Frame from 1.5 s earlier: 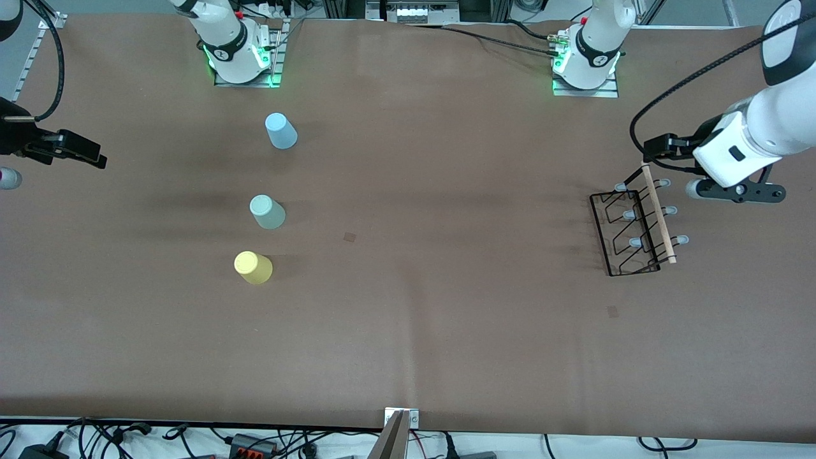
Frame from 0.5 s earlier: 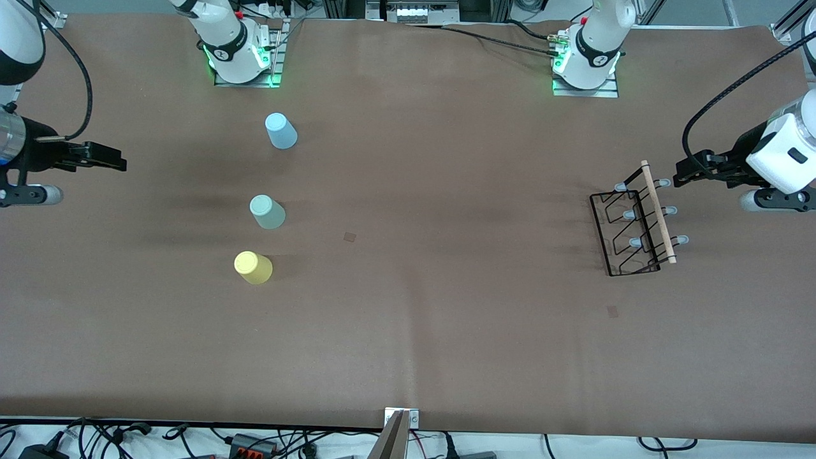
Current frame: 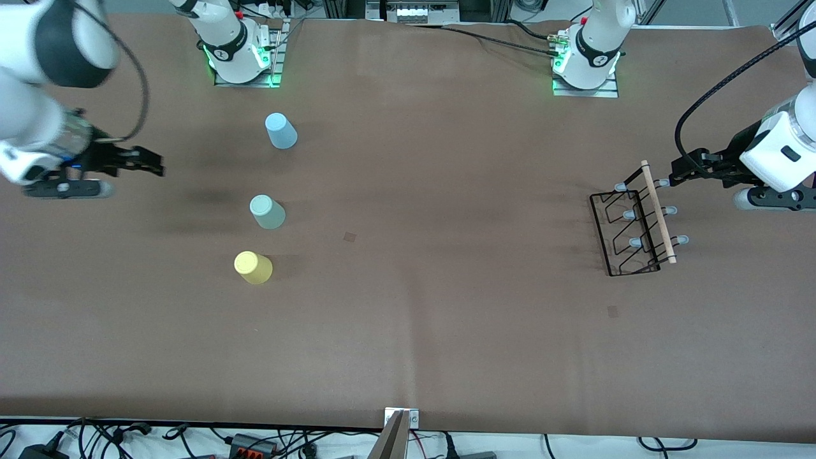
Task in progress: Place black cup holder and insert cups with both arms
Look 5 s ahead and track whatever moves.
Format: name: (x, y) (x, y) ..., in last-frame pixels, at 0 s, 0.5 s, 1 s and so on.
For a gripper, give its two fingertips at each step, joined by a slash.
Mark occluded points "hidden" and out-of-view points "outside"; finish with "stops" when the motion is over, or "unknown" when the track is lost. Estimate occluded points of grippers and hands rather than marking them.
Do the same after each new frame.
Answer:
black wire cup holder with wooden handle: (635, 226) (635, 226) (635, 226) (635, 226) (634, 225) (634, 224) (636, 225) (595, 229) (506, 219) (454, 213) (449, 212)
robot's left gripper: (672, 182)/(721, 183) (657, 180)/(702, 181) (648, 218)/(687, 216) (633, 206)/(670, 204) (635, 207)/(664, 206) (644, 206)/(654, 205) (650, 207)/(656, 206) (600, 208)/(607, 209) (501, 196)/(508, 197) (454, 189)/(460, 189) (446, 194)/(452, 194)
robot's right gripper: (117, 173)/(159, 173) (192, 181)/(229, 184) (227, 199)/(262, 199) (235, 204)/(270, 202) (237, 208)/(272, 207) (243, 215)/(276, 213) (246, 210)/(278, 208) (247, 209)/(279, 207) (253, 209)/(276, 208) (250, 207)/(273, 205) (239, 202)/(263, 201)

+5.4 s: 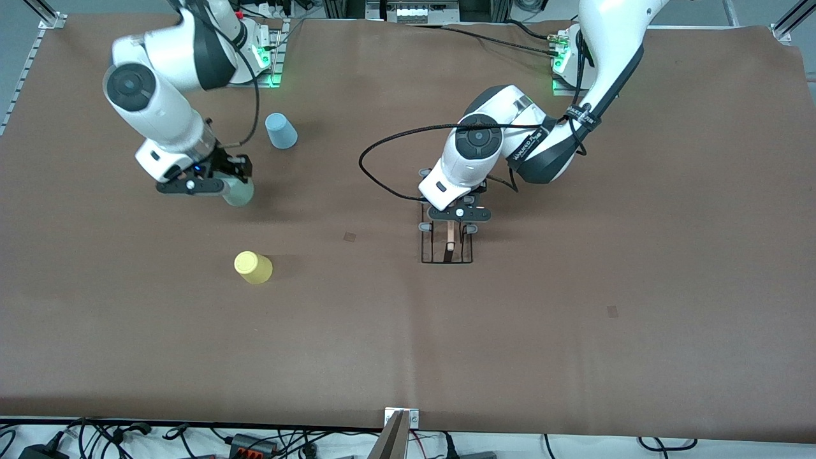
pale green cup: (236, 187) (228, 174) (275, 170) (369, 162) (417, 157) (424, 158) (428, 161) (428, 167) (428, 173) stops
robot's left gripper: (443, 194)/(456, 195) (471, 195)/(511, 193) (570, 206)/(618, 209) (650, 217)/(702, 219) (661, 220)/(713, 221) (662, 215)/(715, 215) (673, 201)/(723, 197) (669, 178)/(720, 176) stops
robot's right gripper: (216, 180)/(243, 180) (203, 166)/(233, 166) (256, 158)/(285, 161) (363, 148)/(390, 157) (407, 144)/(432, 153) (414, 146)/(438, 154) (417, 149)/(441, 156) (418, 154)/(442, 162) (405, 160)/(439, 172) (301, 190)/(340, 198) (221, 232)/(260, 232)

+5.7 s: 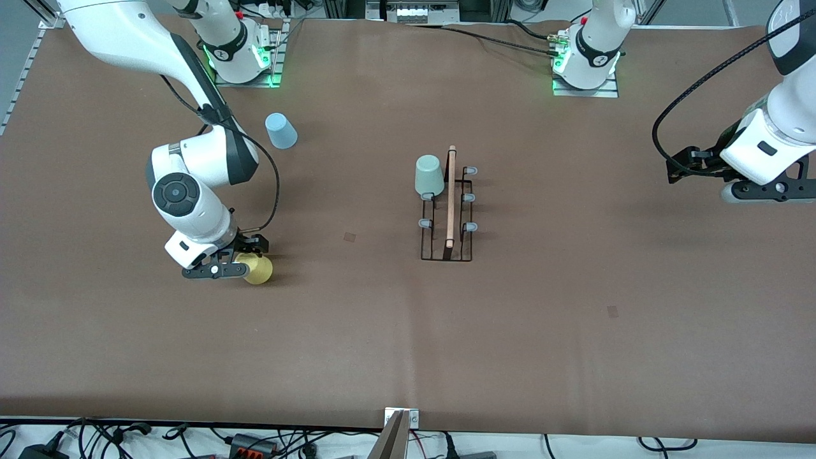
yellow cup: (254, 266) (254, 267) (250, 267) (271, 236) (371, 209) (423, 217) (425, 221) stops
robot's right gripper: (220, 256)/(257, 255) (228, 263)/(263, 261) (231, 263)/(256, 262) (252, 227)/(280, 228) (356, 195)/(383, 202) (407, 203)/(433, 209) (408, 209)/(433, 215) (406, 210)/(442, 217) (346, 217)/(385, 228) (183, 209)/(228, 216) (35, 173)/(83, 186)

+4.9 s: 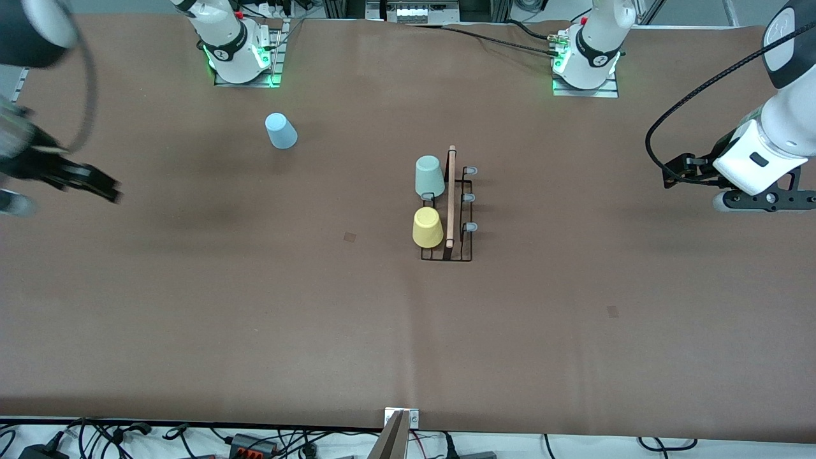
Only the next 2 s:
robot's left gripper: (667, 184)/(717, 184) (667, 183)/(717, 184) (667, 183)/(717, 184) (657, 181)/(707, 182) (638, 178)/(687, 182)
robot's right gripper: (67, 186)/(114, 198) outside/(46, 161) (25, 165)/(76, 171) (32, 165)/(82, 172) (36, 165)/(85, 172)

